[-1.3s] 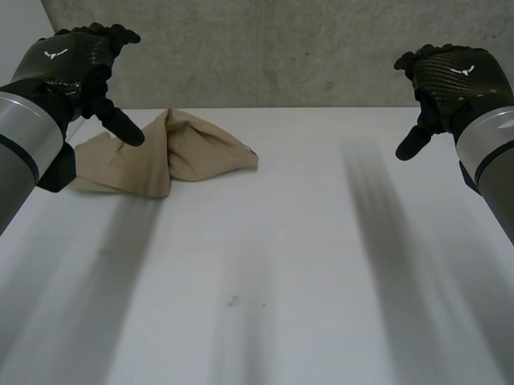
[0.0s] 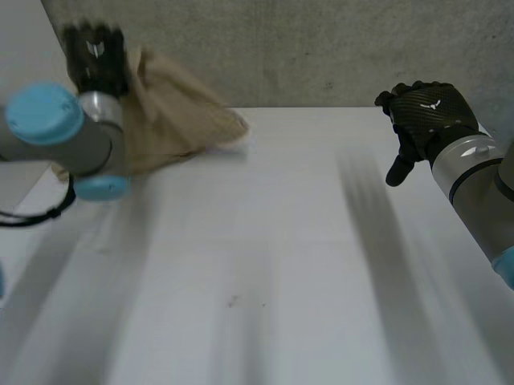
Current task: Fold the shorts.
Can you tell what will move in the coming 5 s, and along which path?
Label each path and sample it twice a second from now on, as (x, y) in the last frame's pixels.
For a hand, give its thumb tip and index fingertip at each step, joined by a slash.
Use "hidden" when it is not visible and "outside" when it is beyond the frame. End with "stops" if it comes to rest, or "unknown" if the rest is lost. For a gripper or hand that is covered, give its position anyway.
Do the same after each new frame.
khaki shorts: (149, 120) (183, 149) (217, 179) (245, 201) (266, 213) (290, 197) (333, 140) (316, 158) (293, 176) (277, 178) (221, 104)
left robot hand: (128, 66)/(120, 34) (175, 71)/(172, 38) (222, 76)/(223, 42) (232, 98)/(237, 67) (186, 147)/(193, 125) (147, 145)/(156, 129) (175, 169)/(179, 96) (231, 271)/(226, 186) (273, 291)/(263, 220) (228, 245)/(217, 222) outside
right robot hand: (391, 181)/(378, 102) (367, 200)/(358, 124) (342, 219)/(337, 146) (337, 216)/(331, 153) (359, 179)/(347, 138) (375, 105)/(361, 79) (361, 46)/(355, 22) (317, 74)/(307, 46) (278, 88)/(268, 56) (291, 97)/(279, 67) (430, 16)/(427, 0)

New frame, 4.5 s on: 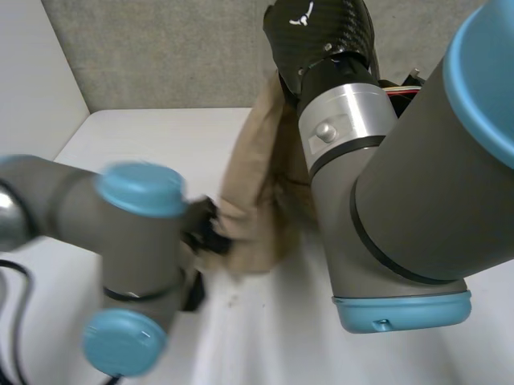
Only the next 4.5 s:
khaki shorts: (277, 178) (221, 104) (254, 225) (251, 241) (251, 244) (251, 245) (251, 245) (249, 245) (247, 246) (250, 242)
left robot hand: (228, 245)/(217, 222) outside (107, 94)/(105, 74) (163, 103)/(155, 27) (159, 212)/(163, 122) (162, 315)/(177, 217) (170, 375)/(191, 277) (177, 379)/(199, 297) (190, 374)/(207, 322) (190, 348)/(199, 312)
right robot hand: (291, 97)/(279, 67) (430, 16)/(427, 0) (360, 116)/(346, 88) (322, 128)/(307, 69) (366, 218)/(336, 154) (389, 276)/(356, 220) (383, 267)/(362, 235) (377, 243)/(363, 224) (373, 242)/(360, 223) (380, 247)/(366, 227)

